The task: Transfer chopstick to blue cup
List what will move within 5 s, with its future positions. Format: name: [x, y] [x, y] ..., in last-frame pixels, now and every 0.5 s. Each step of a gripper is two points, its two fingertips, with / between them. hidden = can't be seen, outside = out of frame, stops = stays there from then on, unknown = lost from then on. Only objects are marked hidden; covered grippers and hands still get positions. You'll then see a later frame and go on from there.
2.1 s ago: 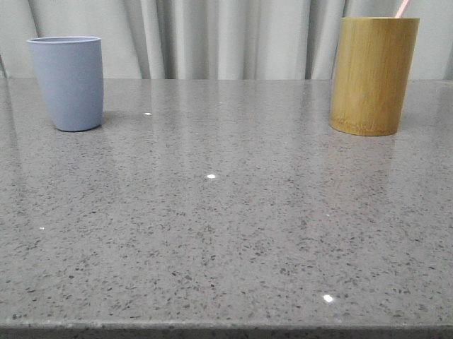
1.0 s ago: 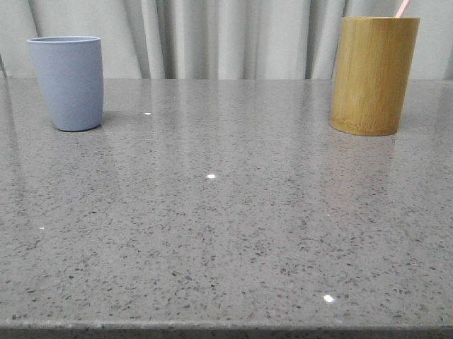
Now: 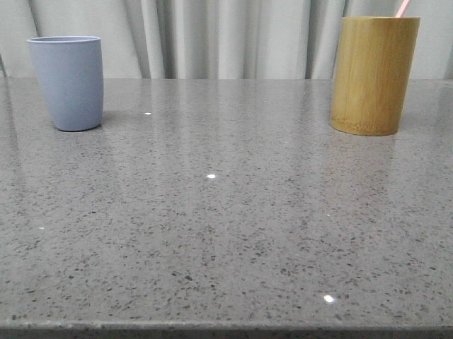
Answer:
blue cup: [69, 83] [69, 83] [69, 83] [69, 83] [69, 83] [68, 82] [77, 72] [126, 43] [197, 41] [244, 88] [257, 98]
left gripper: outside outside outside outside outside outside [26, 59]/[59, 47] [55, 37]/[65, 30] outside [225, 66]/[237, 64] [214, 56]/[250, 52]

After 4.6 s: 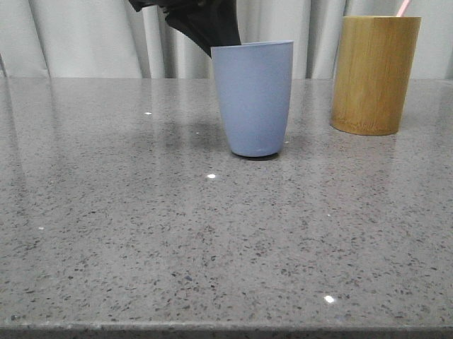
pink chopstick: [391, 34] [391, 34] [391, 34] [391, 34] [391, 34] [391, 34] [391, 34] [391, 34] [391, 32] [405, 11] [374, 11]
left gripper: [225, 66]/[237, 64] [211, 53]/[253, 49] [200, 43]/[265, 37] outside outside outside outside outside outside outside outside

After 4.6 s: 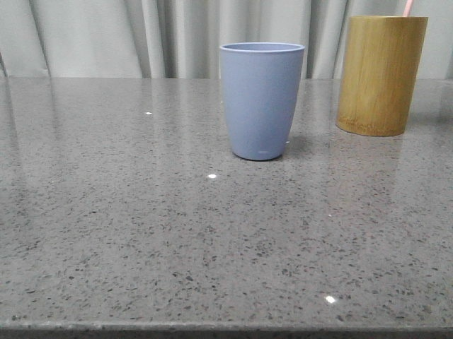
pink chopstick: [408, 6] [365, 12] [322, 19] [279, 25] [275, 34] [272, 43] stops

